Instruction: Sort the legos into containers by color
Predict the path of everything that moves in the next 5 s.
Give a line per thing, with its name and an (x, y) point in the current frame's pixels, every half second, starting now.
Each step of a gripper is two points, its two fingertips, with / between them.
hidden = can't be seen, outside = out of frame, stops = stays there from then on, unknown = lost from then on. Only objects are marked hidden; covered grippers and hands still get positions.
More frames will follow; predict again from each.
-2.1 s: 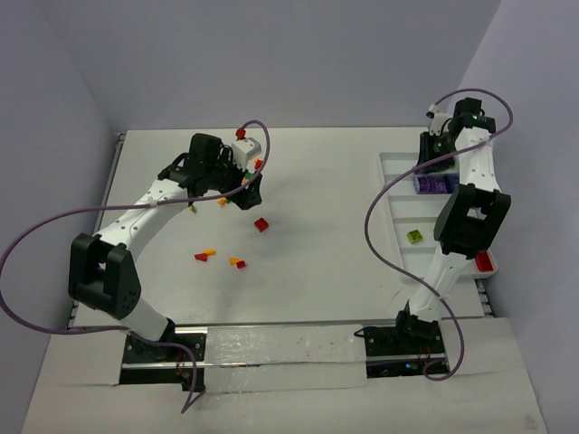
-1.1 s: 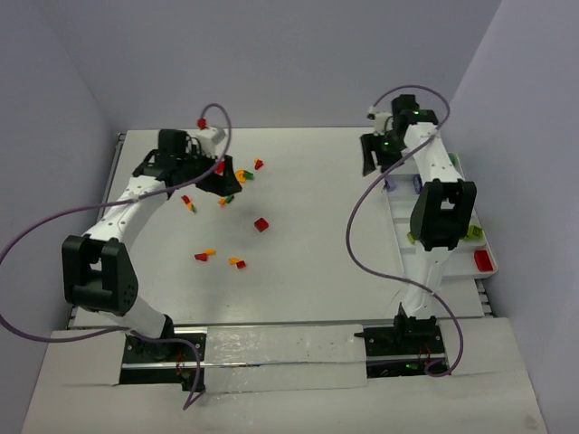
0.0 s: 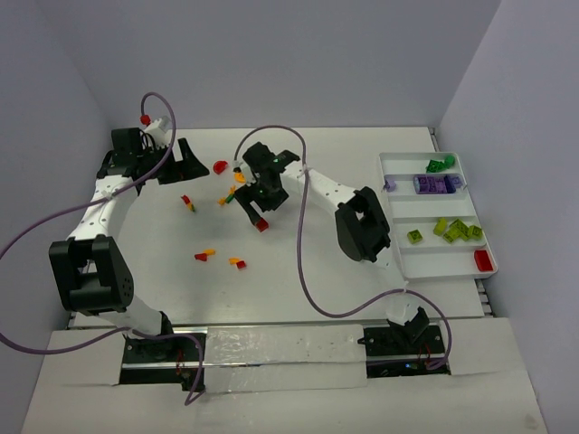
red square lego brick: (261, 224) (263, 224) (282, 228) (396, 220) (455, 247) hidden hidden hidden hidden hidden hidden
robot's left gripper: (187, 175)/(208, 171) (187, 175)/(208, 171) (186, 177)/(207, 173) (198, 178)/(220, 180) (204, 174)/(226, 177) (198, 176)/(221, 179) (188, 162)/(209, 167) (211, 163)/(230, 170) (215, 165)/(226, 170) (218, 168)/(227, 173) (272, 182)/(277, 192)
robot's right gripper: (254, 224)/(272, 211) (259, 231)/(270, 222) (274, 231)/(282, 226) (389, 223)/(399, 220) (461, 256)/(474, 256) (459, 265)/(473, 264) (448, 259)/(478, 257) (430, 234)/(459, 232) (419, 231)/(448, 229) (406, 225)/(432, 224) (347, 195)/(362, 199)

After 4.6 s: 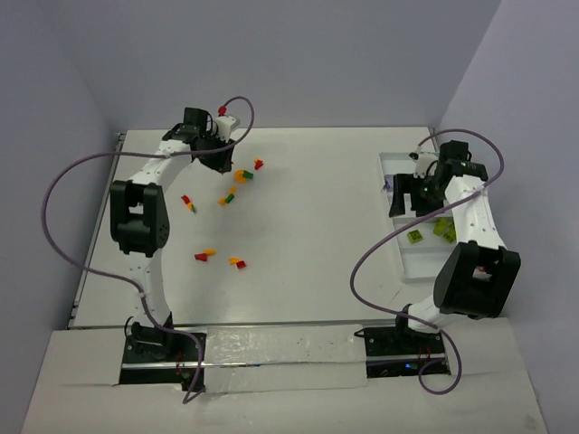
red arch-shaped lego: hidden (292, 203) hidden hidden hidden (359, 226) hidden hidden hidden (437, 267) (437, 267)
robot's left gripper: (223, 164)/(231, 169) (285, 196)/(288, 206) (307, 217)/(309, 230) (304, 213)/(307, 226) (304, 215)/(306, 227) (254, 181)/(267, 204) (251, 196)/(265, 218) (252, 195)/(266, 215) (249, 195)/(264, 215) (227, 199)/(245, 216) (194, 247)/(208, 263)
robot's right gripper: (390, 215)/(415, 214) (331, 198)/(342, 204) (316, 206)/(321, 213) (306, 220)/(309, 223) (306, 222)/(306, 222) (338, 226)/(338, 226) (418, 251)/(419, 251) (457, 265)/(458, 265) (454, 261)/(458, 261) (439, 252)/(461, 248) (379, 233)/(405, 224)

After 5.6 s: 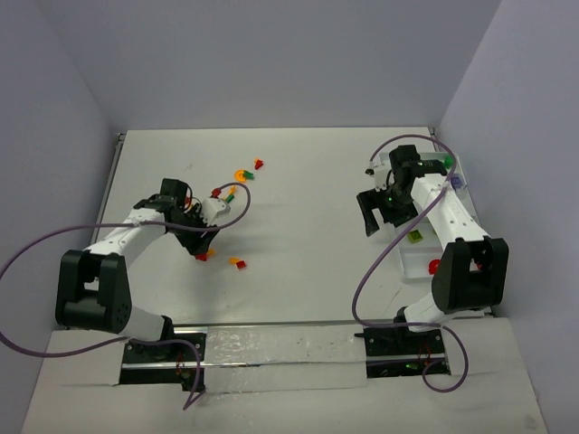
red tapered lego: (201, 257) (201, 257) (200, 256) (210, 227) (236, 184) (255, 183) (263, 185) (267, 188) hidden (451, 257) hidden
flat orange lego: (209, 252) (211, 252) hidden hidden hidden hidden hidden hidden hidden (257, 191) (261, 194)
robot's left gripper: (198, 238)/(207, 251) (204, 242)/(211, 253) (207, 248)/(211, 255) (217, 217)/(217, 217) (240, 167)/(240, 167) (253, 172)/(253, 172) (263, 175)/(263, 175) (263, 174)/(263, 174) (238, 172)/(238, 172) (262, 186)/(262, 186) (265, 190)/(265, 190)
robot's right gripper: (368, 234)/(394, 226) (368, 234)/(394, 226) (368, 235)/(393, 227) (350, 214)/(374, 209) (284, 194)/(302, 190) (262, 192)/(277, 192) (259, 188)/(269, 190) (263, 187)/(265, 188) (316, 184)/(319, 184) (434, 250)/(439, 249) (451, 262)/(456, 262)

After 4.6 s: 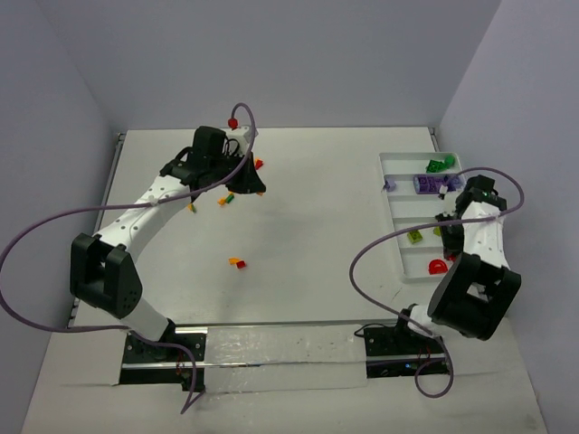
flat orange lego: (260, 193) (262, 195) (268, 201) (274, 206) (273, 206) hidden hidden hidden (450, 201) hidden hidden
robot's left gripper: (264, 188)/(264, 188) (265, 190)/(265, 190) (271, 190)/(271, 190) (278, 202)/(278, 202) (280, 201)/(280, 201) (281, 201)/(281, 201) (273, 207)/(277, 191) (232, 180)/(252, 174) (228, 182)/(251, 181) (225, 182)/(249, 181) (221, 190)/(244, 194)
robot's right gripper: (446, 257)/(451, 256) (448, 262)/(459, 261) (423, 228)/(447, 223) (316, 211)/(329, 196) (275, 207)/(287, 187) (271, 210)/(277, 196) (274, 209)/(278, 200) (376, 201)/(385, 195) (443, 207)/(454, 204) (449, 206)/(459, 203) (450, 204)/(468, 198)

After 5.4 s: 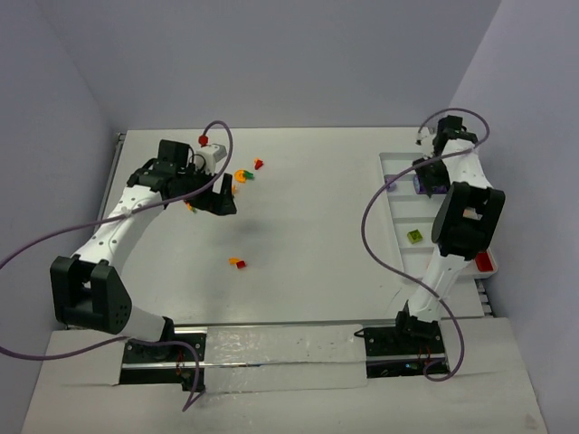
robot's left gripper: (213, 202)/(235, 210) (192, 201)/(210, 201) (188, 201)/(202, 198) (183, 200)/(197, 196) (182, 203)/(195, 199) (182, 205)/(195, 201) (182, 205)/(195, 201) (183, 206)/(195, 201) (224, 214)/(233, 211) (267, 210)/(275, 207) (282, 214)/(290, 213)
robot's right gripper: (428, 196)/(447, 189) (277, 226)/(279, 214) (253, 259)/(248, 247) (245, 273)/(239, 262) (245, 271)/(240, 259) (241, 266)/(239, 260) (242, 268)/(239, 261) (243, 265)/(242, 261) (279, 229)/(279, 224) (298, 233)/(298, 228) (297, 233)/(298, 228)

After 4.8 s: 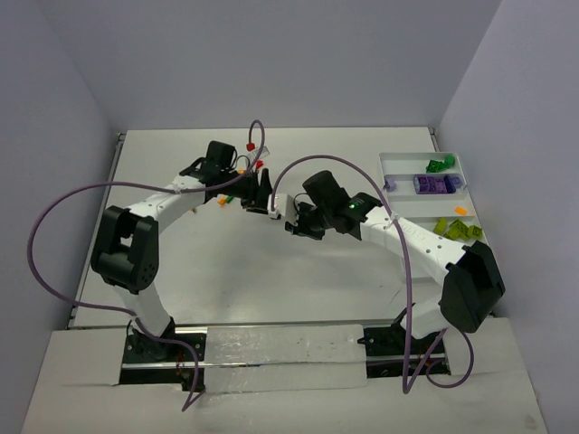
small red lego cube: hidden hidden hidden hidden (371, 231) hidden hidden hidden (419, 256) hidden hidden
small orange lego: hidden hidden hidden hidden (284, 220) (284, 210) (279, 207) (275, 205) (273, 200) (276, 199) (280, 204)
robot's left gripper: (277, 213)/(285, 211) (287, 216)/(293, 215) (291, 218)/(292, 218) (286, 218)/(287, 218) (282, 215)/(283, 215) (283, 204)/(284, 204) (276, 200)/(277, 200) (273, 199)/(273, 199) (271, 195)/(271, 195) (273, 194)/(273, 194) (276, 197)/(275, 197)
robot's right gripper: (298, 233)/(298, 228) (297, 232)/(298, 227) (298, 232)/(299, 227) (299, 243)/(300, 238) (373, 236)/(375, 232) (442, 265)/(446, 262) (439, 266)/(443, 264) (425, 270)/(438, 259) (384, 221)/(395, 208) (295, 214)/(299, 208) (283, 204)/(285, 203)

